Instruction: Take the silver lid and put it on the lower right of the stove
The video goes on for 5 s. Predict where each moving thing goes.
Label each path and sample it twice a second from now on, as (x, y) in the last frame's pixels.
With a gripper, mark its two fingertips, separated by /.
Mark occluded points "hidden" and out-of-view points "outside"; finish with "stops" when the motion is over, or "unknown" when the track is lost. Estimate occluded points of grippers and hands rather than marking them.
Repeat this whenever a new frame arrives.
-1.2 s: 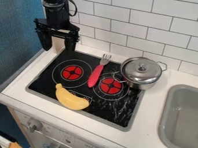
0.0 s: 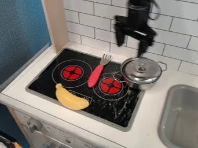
silver lid: (143, 71) (143, 71) (143, 71) (142, 71) (142, 70) (138, 68) (131, 66) (119, 88) (120, 106) (120, 114) (118, 116)
black robot gripper: (119, 46)/(140, 57) (129, 53)/(148, 63) (131, 58)/(149, 69) (134, 63)/(147, 71) (136, 66)/(144, 70) (133, 64)/(140, 68) (127, 61)/(135, 65) (115, 82)/(123, 87) (117, 102)/(124, 106) (112, 104)/(123, 113) (104, 94)/(119, 112)

